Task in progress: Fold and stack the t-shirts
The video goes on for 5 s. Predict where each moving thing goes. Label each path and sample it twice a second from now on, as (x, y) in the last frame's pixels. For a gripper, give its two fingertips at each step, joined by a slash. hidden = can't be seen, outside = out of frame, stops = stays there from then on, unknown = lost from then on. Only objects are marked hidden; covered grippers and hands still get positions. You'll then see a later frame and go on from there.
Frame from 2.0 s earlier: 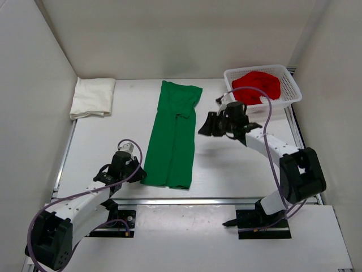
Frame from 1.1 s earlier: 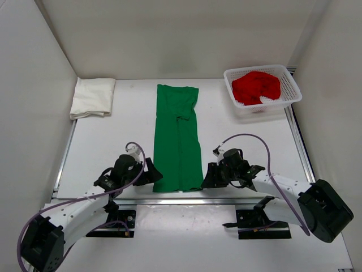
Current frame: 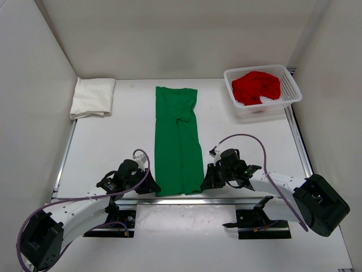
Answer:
green t-shirt: (178, 142) (176, 143) (177, 128) (177, 124) (176, 122) (177, 123) (178, 127) stops
robot's left gripper: (157, 190)/(160, 189) (155, 188)/(155, 188) (158, 147)/(158, 147) (156, 133)/(156, 133) (151, 124)/(153, 122) (163, 148)/(166, 146) (159, 156)/(162, 155) (163, 134)/(164, 133) (157, 129)/(159, 127) (148, 145)/(152, 143) (147, 158)/(153, 156)
robot's right gripper: (200, 188)/(201, 188) (199, 184)/(200, 184) (195, 133)/(196, 134) (194, 124)/(196, 125) (195, 123)/(199, 124) (177, 134)/(178, 134) (185, 151)/(186, 151) (191, 153)/(192, 153) (199, 162)/(200, 162) (194, 152)/(195, 152) (198, 155)/(202, 155)

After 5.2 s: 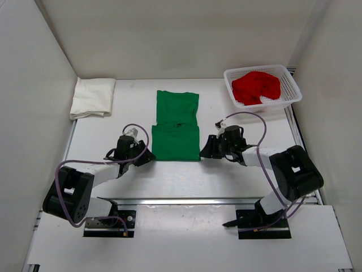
green t-shirt: (176, 126) (180, 136) (184, 145) (188, 137) (191, 132) (193, 132) (193, 133) (193, 134) stops
robot's left gripper: (151, 159)/(155, 157) (153, 159)/(153, 159) (151, 176)/(151, 176) (162, 134)/(162, 134) (174, 114)/(174, 114) (160, 118)/(168, 114) (182, 136)/(185, 135) (163, 149)/(165, 148) (183, 135)/(185, 134) (181, 152)/(183, 151) (186, 124)/(188, 123)
robot's right gripper: (199, 155)/(204, 155) (197, 157)/(199, 157) (199, 190)/(200, 190) (206, 139)/(207, 139) (215, 122)/(216, 122) (212, 119)/(214, 120) (202, 145)/(203, 145) (205, 153)/(206, 154) (205, 145)/(206, 145) (202, 123)/(203, 124) (204, 127)/(205, 128)

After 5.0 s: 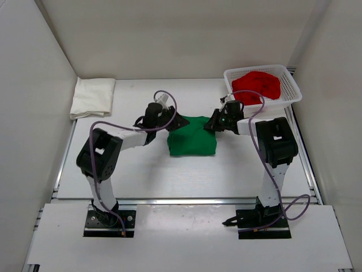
green t-shirt: (192, 135) (190, 136) (190, 137) (194, 135) (181, 101) (106, 95) (92, 102) stops
red t-shirt: (255, 87) (255, 87) (255, 87) (255, 87) (255, 87) (255, 87) (255, 87) (255, 87) (254, 87) (251, 87) (213, 80)
robot's left gripper: (186, 124)/(188, 123) (169, 124)/(171, 122) (160, 128)/(170, 123) (179, 132)/(179, 132) (175, 92)/(175, 92) (90, 112)/(92, 98) (91, 126)/(92, 112) (163, 130)/(174, 125) (164, 164)/(173, 163) (167, 155)/(174, 154) (149, 141)/(155, 137)
robot's right gripper: (204, 127)/(205, 128) (205, 130)/(206, 130) (199, 120)/(205, 121) (199, 133)/(205, 134) (205, 148)/(211, 149) (201, 155)/(207, 155) (201, 137)/(202, 137) (250, 87)/(257, 90) (244, 92)/(251, 94) (249, 74)/(250, 74) (214, 35)/(216, 33)

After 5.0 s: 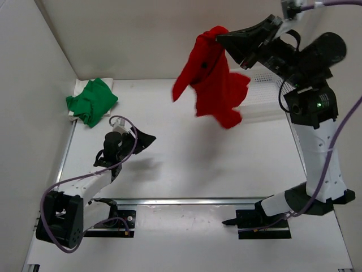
red t-shirt: (213, 79) (175, 156) (182, 158) (181, 157) (178, 141) stops
robot's left gripper: (148, 141)/(155, 137) (136, 144)/(143, 139) (139, 150)/(148, 145) (149, 162)/(149, 162) (153, 114)/(157, 112) (119, 145)/(123, 141) (117, 160)/(121, 156) (120, 158)/(123, 155) (123, 156)/(123, 156) (132, 150)/(132, 150) (135, 150)/(135, 150)
robot's right gripper: (214, 35)/(216, 33) (207, 87)/(207, 87) (217, 92)/(222, 94) (205, 166)/(209, 165) (205, 175)/(212, 172) (202, 173)/(204, 172) (199, 173)/(202, 172) (198, 173)/(201, 171) (197, 176)/(201, 174) (190, 174)/(197, 169) (187, 181)/(193, 174)

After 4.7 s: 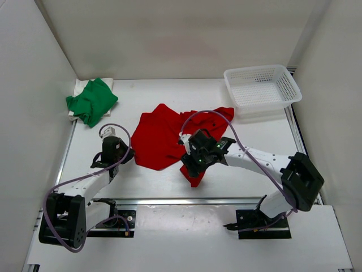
red t-shirt: (179, 139) (179, 139) (179, 139) (179, 139) (181, 133) (187, 111) (185, 127) (176, 96) (179, 65) (177, 113) (181, 120)
robot's left gripper: (134, 151)/(134, 151) (135, 150)/(135, 150) (135, 149)/(135, 149) (135, 149)/(135, 149) (139, 135)/(139, 135) (92, 62)/(92, 62) (95, 69)/(95, 69) (111, 74)/(111, 74) (87, 47)/(87, 47) (109, 126)/(109, 126) (112, 149)/(112, 149)
robot's right gripper: (190, 176)/(196, 169) (189, 186)/(194, 178) (190, 187)/(195, 179) (193, 183)/(195, 181) (197, 149)/(198, 148) (243, 63)/(245, 63) (235, 31)/(238, 31) (218, 52)/(219, 52) (252, 12)/(254, 12) (231, 143)/(233, 144) (230, 169)/(232, 169)

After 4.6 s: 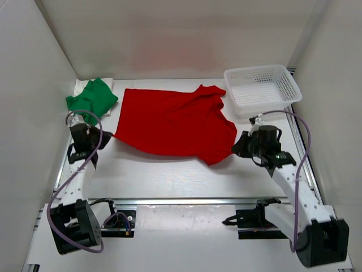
red t-shirt: (176, 123) (182, 119) (188, 116) (187, 125) (167, 122) (166, 106) (172, 120) (177, 134) (178, 132) (177, 126) (177, 123)
robot's left gripper: (110, 133)/(110, 133) (113, 149)/(113, 149) (92, 70)/(92, 70) (99, 74)/(99, 74) (102, 64)/(102, 64) (84, 67)/(84, 67) (111, 144)/(111, 144) (116, 157)/(116, 157) (116, 150)/(116, 150) (112, 134)/(112, 134) (114, 135)/(114, 135)
robot's right gripper: (232, 148)/(233, 148) (230, 172)/(231, 172) (244, 81)/(246, 81) (234, 38)/(236, 38) (210, 46)/(211, 46) (234, 35)/(235, 34) (226, 150)/(227, 150) (227, 171)/(228, 172) (234, 158)/(235, 159) (232, 125)/(234, 125) (228, 113)/(229, 114)

